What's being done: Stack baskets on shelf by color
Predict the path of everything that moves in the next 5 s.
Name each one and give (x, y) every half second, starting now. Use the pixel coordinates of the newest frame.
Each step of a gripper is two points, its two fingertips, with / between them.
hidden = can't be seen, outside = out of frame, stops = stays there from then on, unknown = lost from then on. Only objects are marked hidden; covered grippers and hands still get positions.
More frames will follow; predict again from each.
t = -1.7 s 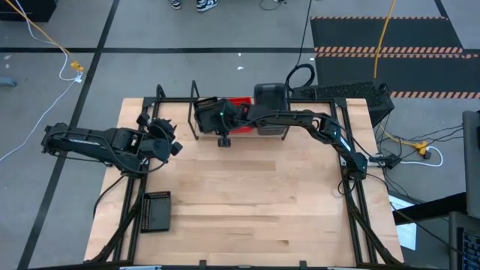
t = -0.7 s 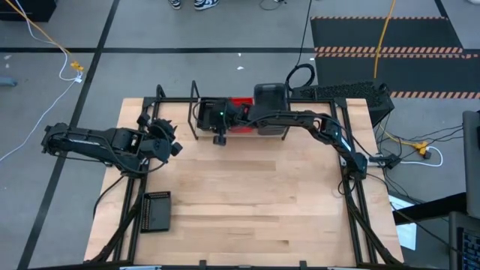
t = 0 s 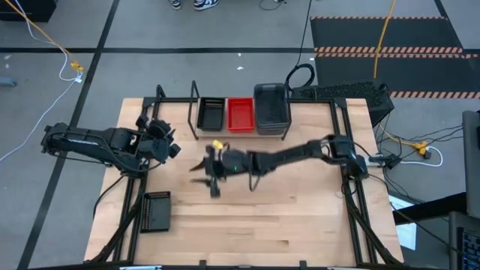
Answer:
black perforated basket: (156, 211) (156, 211) (156, 211) (155, 205) (154, 199) (154, 197) (167, 181) (190, 154) (208, 130) (208, 115) (209, 106)
robot's left gripper: (170, 124)/(175, 129) (169, 187)/(170, 192) (153, 232)/(153, 233) (156, 228)/(154, 238) (154, 226)/(154, 233) (157, 212)/(157, 219) (158, 214)/(158, 215) (176, 202)/(176, 202) (211, 145)/(211, 145) (211, 115)/(211, 116) (207, 121)/(207, 123)
robot's right gripper: (190, 179)/(190, 170) (190, 214)/(188, 204) (189, 210)/(189, 200) (191, 216)/(191, 206) (192, 220)/(192, 210) (192, 220)/(193, 210) (194, 221)/(194, 210) (221, 200)/(222, 189) (256, 178)/(258, 170) (265, 168)/(267, 160) (273, 145)/(276, 137)

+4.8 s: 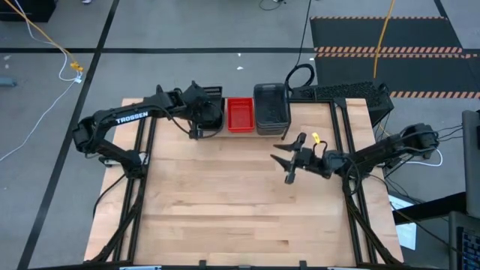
robot's left gripper: (207, 119)/(207, 119) (208, 122)/(208, 124) (212, 125)/(212, 127) (216, 118)/(216, 126) (219, 121)/(221, 131) (193, 127)/(194, 132) (189, 138)/(189, 139) (190, 146)/(190, 146) (190, 151)/(190, 151) (191, 156)/(191, 156) (191, 155)/(191, 156)
robot's right gripper: (270, 154)/(273, 145) (273, 140)/(276, 132) (272, 137)/(275, 130) (272, 139)/(275, 131) (280, 159)/(279, 151) (307, 163)/(306, 159) (308, 168)/(308, 166) stops

